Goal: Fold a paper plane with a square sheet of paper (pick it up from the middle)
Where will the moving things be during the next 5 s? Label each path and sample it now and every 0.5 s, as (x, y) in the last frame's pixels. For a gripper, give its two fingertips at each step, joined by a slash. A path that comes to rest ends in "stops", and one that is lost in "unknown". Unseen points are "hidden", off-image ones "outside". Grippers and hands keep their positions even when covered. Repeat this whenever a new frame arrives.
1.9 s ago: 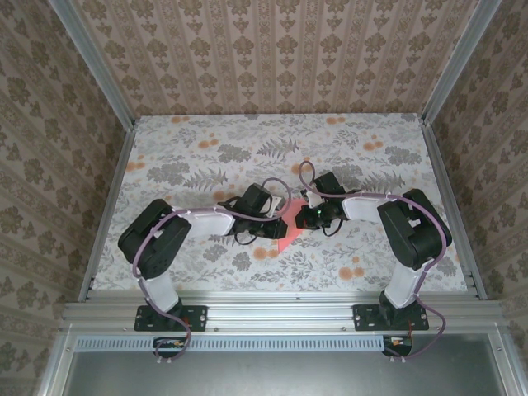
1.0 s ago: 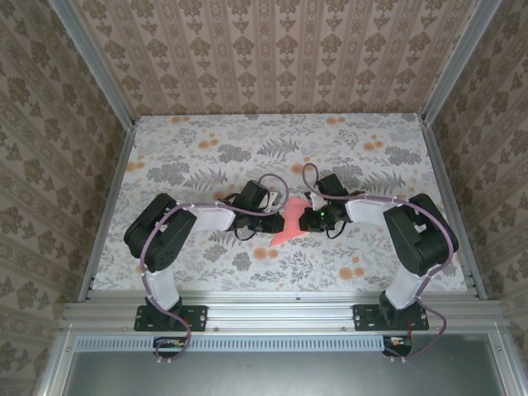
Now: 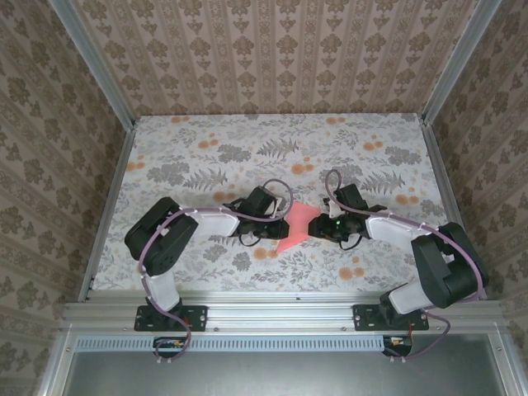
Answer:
robot's right gripper: (308, 232)/(317, 235) (305, 235)/(313, 237) (302, 232)/(309, 235) (306, 232)/(314, 236) (305, 235)/(314, 239) (302, 232)/(309, 236) (299, 230)/(305, 234) (301, 237)/(303, 238) (300, 235)/(303, 237) (298, 232)/(301, 234) (295, 234)/(296, 235)

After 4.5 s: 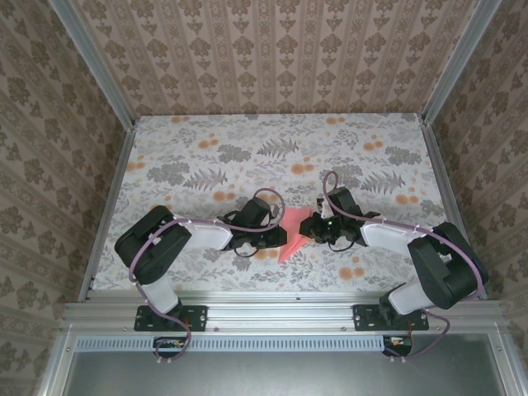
robot's right gripper: (298, 232)/(301, 234) (295, 234)/(296, 235) (292, 233)/(292, 233) (289, 234)/(290, 234) (287, 235)/(287, 235) (290, 236)/(291, 236) (296, 241)/(297, 242) stops

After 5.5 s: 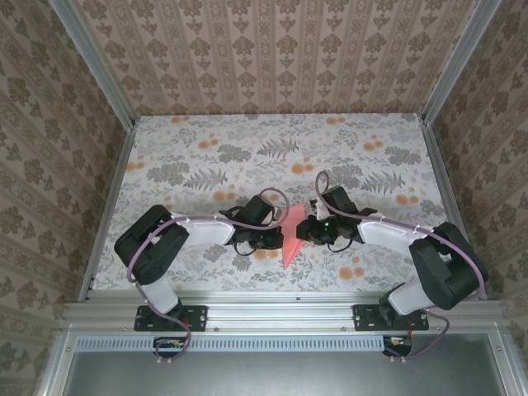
robot's right gripper: (295, 236)/(300, 238) (293, 242)/(297, 244) (294, 244)/(296, 245) (296, 246)/(298, 247) (294, 244)/(298, 245) (298, 246)/(300, 246) (294, 244)/(296, 244) (286, 241)/(288, 242) stops

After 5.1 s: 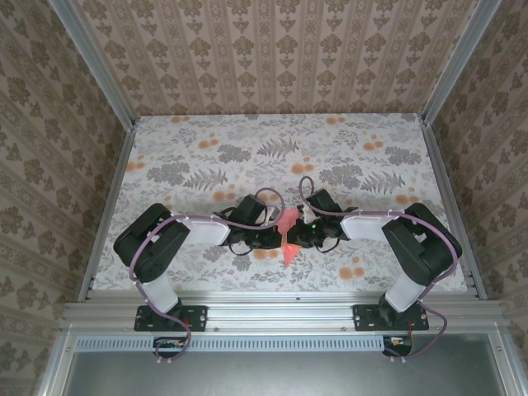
robot's left gripper: (280, 243)/(280, 243) (280, 243)/(280, 243) (280, 243)/(280, 243) (280, 243)/(280, 243) (272, 235)/(274, 234) (272, 229)/(278, 227) (278, 229)/(284, 227) (281, 230)/(282, 229) (280, 232)/(280, 232) stops
robot's right gripper: (286, 242)/(288, 243) (285, 242)/(287, 243) (283, 241)/(285, 242) (282, 241)/(286, 243) (282, 241)/(286, 243) (282, 242)/(286, 243) (282, 242)/(286, 243) (282, 242)/(285, 243) (283, 240)/(288, 241) (286, 232)/(291, 233) (285, 224)/(290, 225)

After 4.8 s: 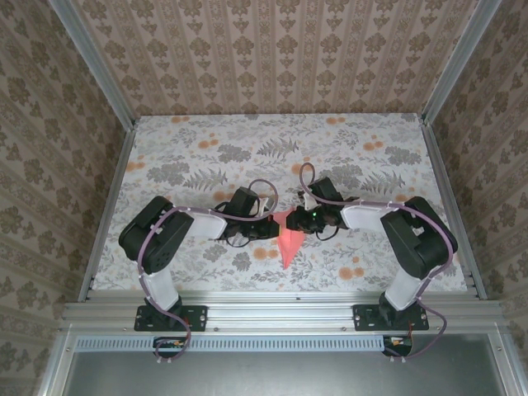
robot's left gripper: (279, 233)/(279, 233) (279, 233)/(279, 233) (278, 233)/(278, 233) (274, 230)/(279, 229) (270, 239)/(283, 239) (273, 247)/(283, 246) (276, 246)/(282, 246) (277, 246)/(279, 246) stops
robot's right gripper: (286, 226)/(290, 228) (284, 224)/(288, 225) (284, 224)/(287, 225) (284, 225)/(287, 226) (284, 226)/(286, 226) (284, 226)/(286, 226) (284, 226)/(286, 226) (284, 226)/(287, 226) (287, 228)/(291, 228) (286, 240)/(288, 240) (287, 243)/(289, 244)

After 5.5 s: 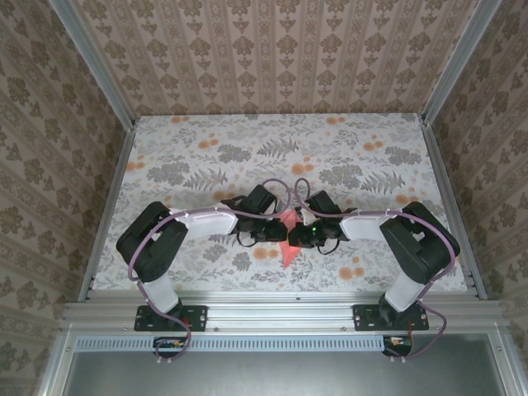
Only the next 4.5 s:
robot's left gripper: (279, 238)/(284, 237) (282, 221)/(287, 221) (283, 228)/(288, 228) (275, 224)/(284, 225) (278, 225)/(287, 225) (283, 226)/(286, 226) (283, 228)/(283, 228) stops
robot's right gripper: (288, 244)/(290, 244) (288, 244)/(290, 244) (288, 244)/(290, 244) (288, 244)/(290, 244) (289, 245)/(290, 245) (291, 246)/(293, 246) (291, 242)/(295, 242) (289, 255)/(297, 252) (292, 263)/(299, 259) (291, 261)/(296, 259)

